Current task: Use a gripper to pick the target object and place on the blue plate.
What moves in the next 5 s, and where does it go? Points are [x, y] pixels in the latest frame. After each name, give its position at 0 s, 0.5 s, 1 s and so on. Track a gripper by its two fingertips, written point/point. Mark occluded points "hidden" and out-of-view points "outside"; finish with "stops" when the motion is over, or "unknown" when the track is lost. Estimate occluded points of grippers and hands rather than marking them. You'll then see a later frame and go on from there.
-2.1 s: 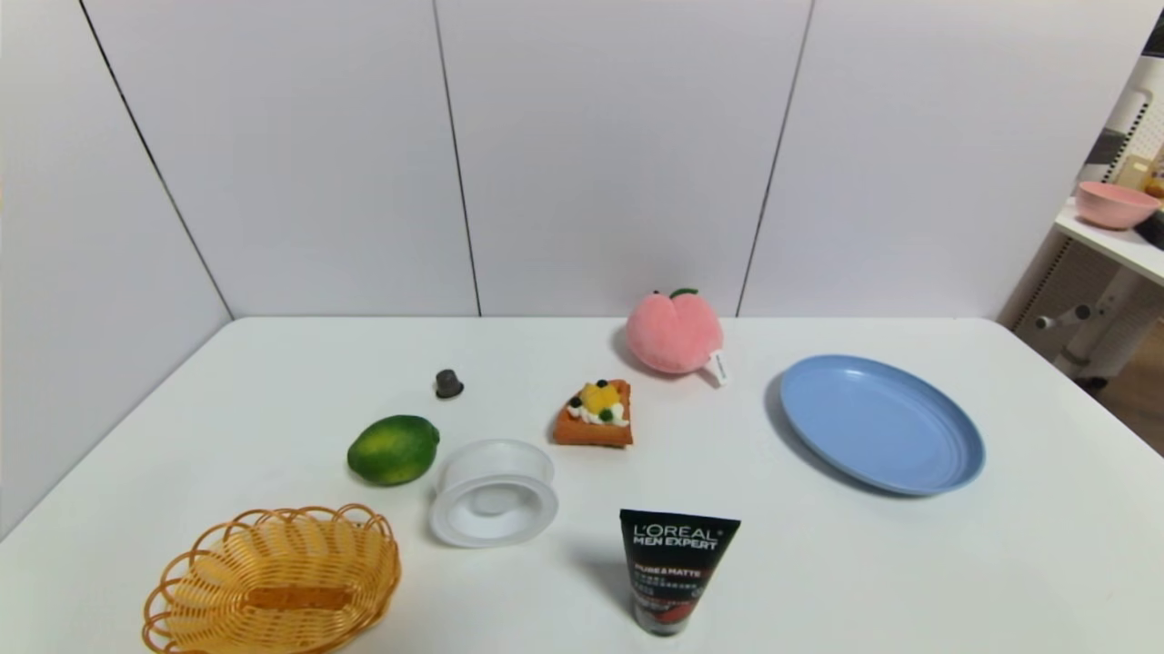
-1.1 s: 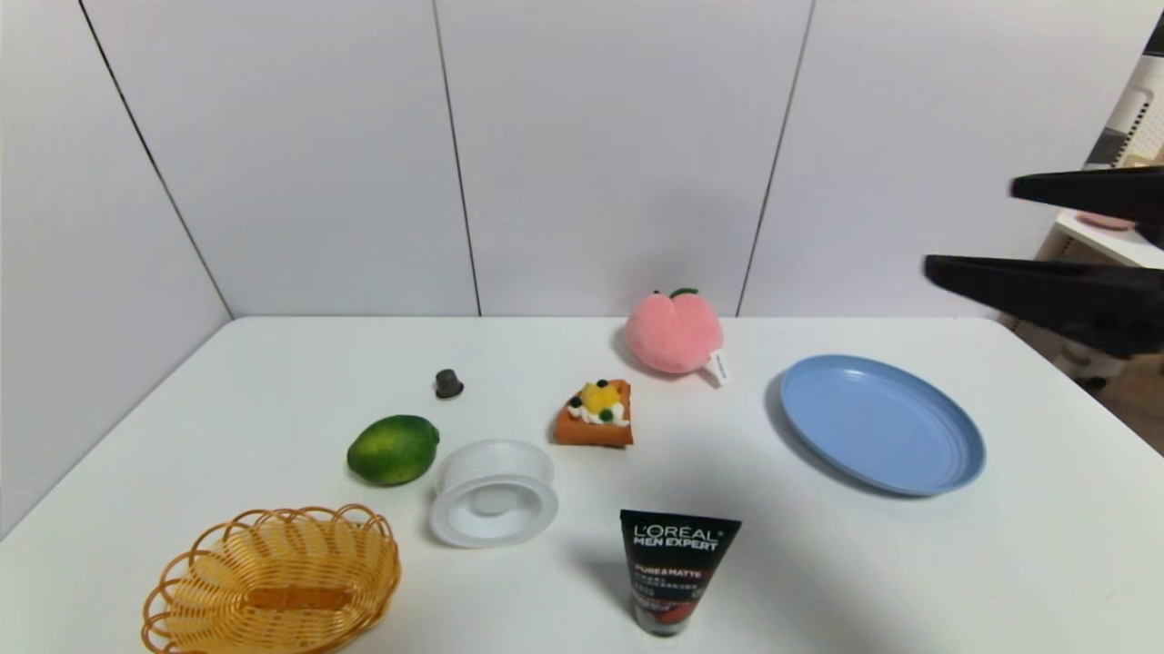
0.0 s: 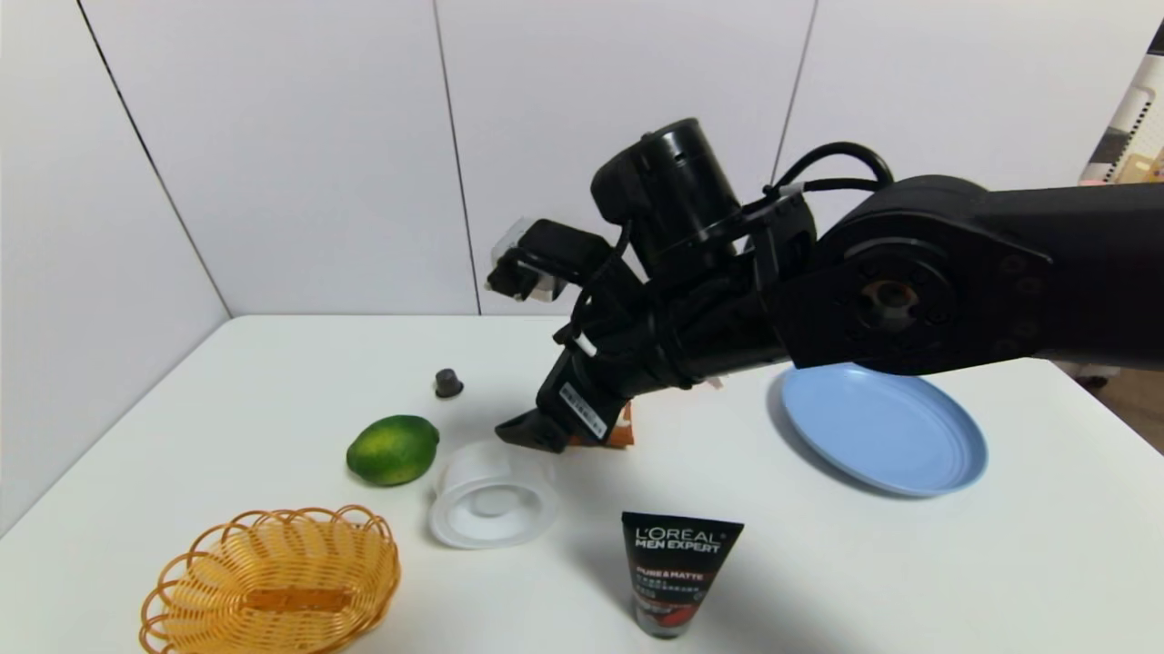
translucent white plastic container: [495, 492] [495, 492] [495, 492] [495, 492] [495, 492] [493, 491] [493, 489] [494, 486] [495, 483] [518, 400] [634, 368]
robot's right gripper: [502, 423]/[555, 336] [491, 461]/[524, 358] [474, 507]/[494, 388] [482, 529]/[497, 413] [490, 516]/[507, 408] [476, 509]/[496, 405] [476, 510]/[494, 414] [486, 484]/[491, 452] [491, 481]/[497, 447] [491, 411]/[505, 380] [643, 307]/[658, 288]

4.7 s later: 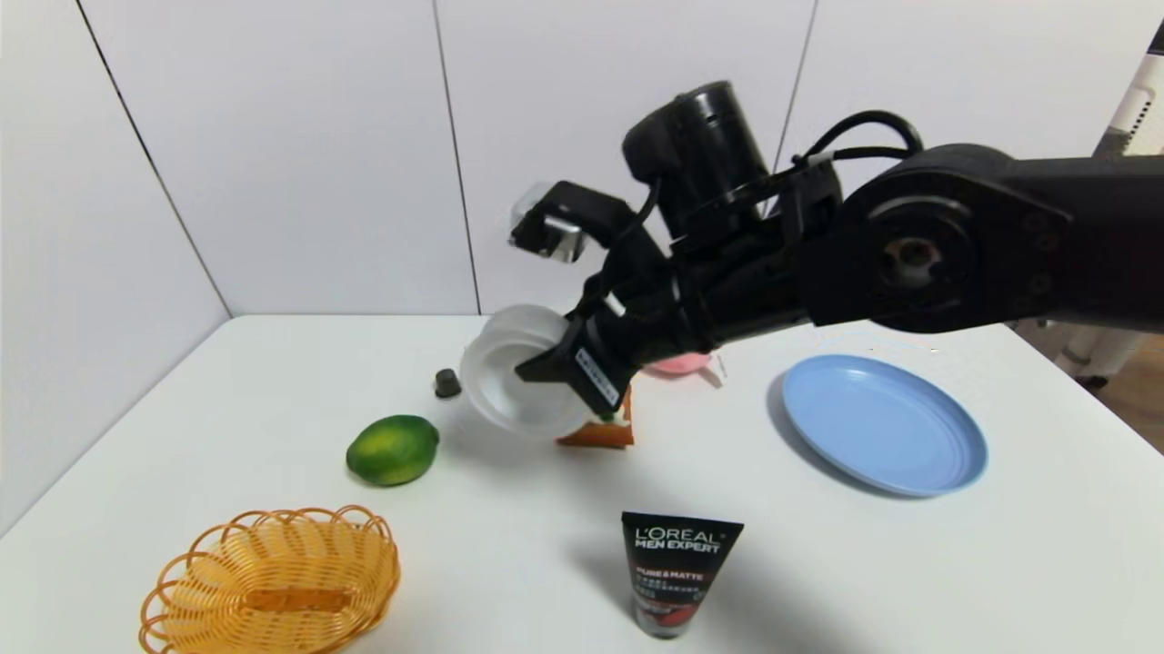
translucent white plastic container: [526, 372] [688, 366] [850, 359] [908, 365] [896, 381] [887, 383] stops
robot's right gripper: [520, 366]/[536, 340] [724, 306]/[740, 290] [902, 344]/[923, 334] [898, 359]/[918, 351] [886, 378]/[914, 367] [884, 379]/[935, 357] [931, 380]/[1000, 353] [1044, 395]/[1145, 359] [1159, 462]/outside outside outside

